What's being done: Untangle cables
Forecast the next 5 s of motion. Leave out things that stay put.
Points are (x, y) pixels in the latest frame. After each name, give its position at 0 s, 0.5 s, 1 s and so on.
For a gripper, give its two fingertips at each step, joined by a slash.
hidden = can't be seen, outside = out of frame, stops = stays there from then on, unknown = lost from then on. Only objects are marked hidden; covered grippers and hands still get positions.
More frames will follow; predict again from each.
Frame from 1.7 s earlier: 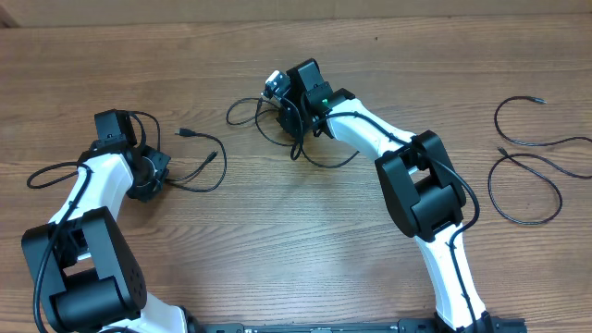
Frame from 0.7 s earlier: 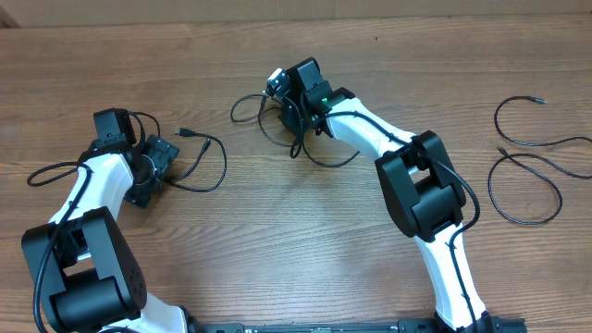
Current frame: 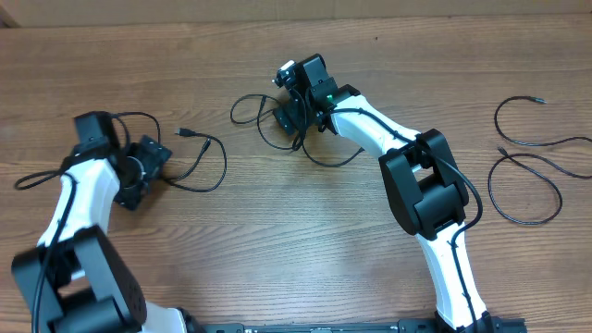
black USB cable: (171, 158) (171, 158) (171, 158) (171, 158) (171, 158) (171, 158) (171, 158) (173, 160) (180, 163) (186, 165) (191, 167)
robot's left gripper: (142, 193)/(164, 157) (124, 189)/(147, 152) (114, 195)/(136, 157) (110, 192)/(132, 154) stops
robot's right gripper: (281, 118)/(309, 96) (279, 118)/(309, 96) (248, 125)/(272, 100) (193, 175)/(211, 140) (162, 184)/(179, 144) (160, 187)/(175, 148) (169, 195)/(183, 158) (179, 203)/(193, 167) (192, 211)/(208, 177) (205, 212)/(225, 178) (196, 209)/(212, 181)

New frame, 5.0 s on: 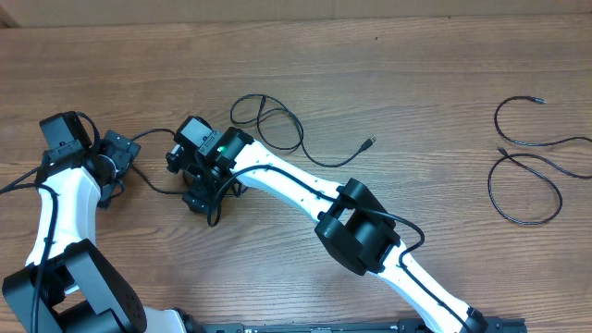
black USB cable: (191, 167) (191, 167) (193, 168) (199, 165) (208, 157) (222, 153) (234, 167) (237, 174) stops
robot's right gripper: (196, 209)/(212, 181) (193, 211)/(205, 186) (201, 198)/(201, 197) (201, 195)/(201, 195) (193, 151)/(193, 151) (215, 145)/(216, 145) (250, 173)/(250, 173) (247, 196)/(255, 192) (235, 187)/(263, 171) (247, 175)/(278, 153) (249, 179)/(261, 170)

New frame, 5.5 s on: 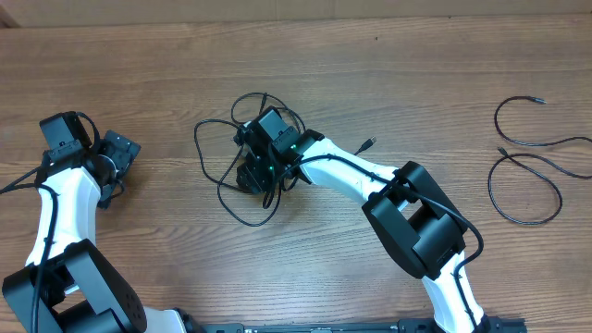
black USB cable: (237, 174) (235, 175) (233, 177) (231, 178) (229, 181) (231, 190) (268, 141) (357, 119) (400, 139) (406, 167) (403, 167)
robot's right gripper: (241, 182)/(259, 168) (231, 204)/(250, 189) (220, 230)/(232, 212) (227, 218)/(228, 215) (230, 223)/(230, 223) (197, 191)/(197, 191) (316, 63)/(316, 63) (523, 31)/(523, 31) (540, 107)/(540, 107) (487, 108)/(521, 137) (417, 120)/(420, 122)

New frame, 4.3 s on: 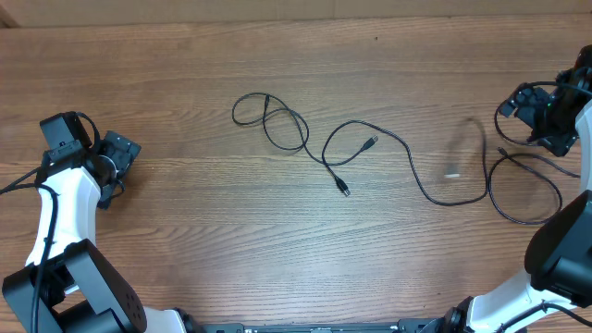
black USB cable: (407, 166) (404, 167) (402, 168) (400, 168) (403, 165) (405, 163) (415, 161) (435, 161) (455, 161) stops
robot's right gripper: (502, 111)/(539, 138) (452, 116)/(465, 126) (368, 131)/(374, 132) (335, 166)/(350, 163) (334, 183)/(348, 177) (343, 182)/(343, 182) (368, 128)/(368, 127) (429, 125)/(429, 125) (409, 122)/(437, 126) (312, 128)/(340, 111) (280, 122)/(304, 99)

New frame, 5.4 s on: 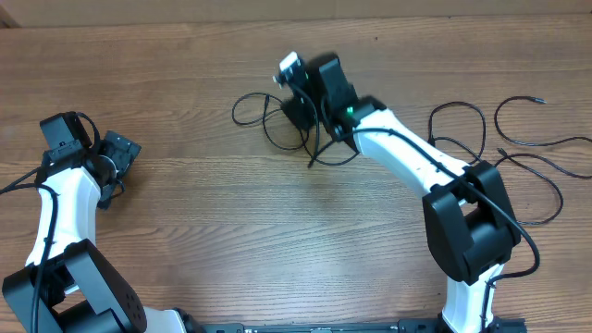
black USB cable: (290, 128) (290, 128) (290, 128) (290, 128) (290, 115) (264, 85) (259, 63) (316, 78) (358, 97) (392, 107) (406, 113)
robot's right gripper: (284, 103)/(303, 85) (291, 110)/(300, 101) (290, 115)/(296, 109) (295, 124)/(296, 123) (287, 104)/(287, 104) (280, 42)/(280, 42) (268, 21)/(268, 21) (345, 26)/(345, 26) (405, 39)/(405, 39) (467, 66)/(467, 66) (462, 57)/(482, 80)

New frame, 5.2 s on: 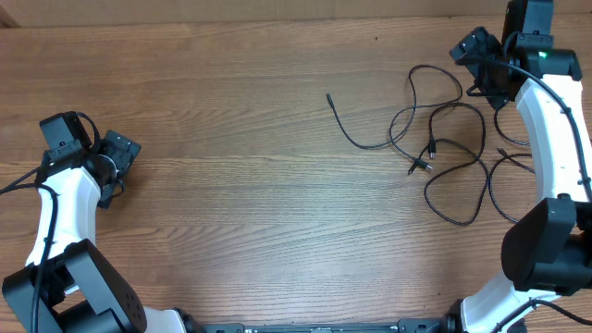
robot's left gripper: (110, 189)/(131, 151) (111, 190)/(132, 151) (151, 181)/(175, 150) (194, 213)/(227, 189) (205, 225)/(241, 205) (233, 235)/(276, 224) (193, 244)/(242, 240) (186, 247)/(235, 244) (185, 247)/(234, 244) (193, 253)/(237, 253) (181, 238)/(225, 243)

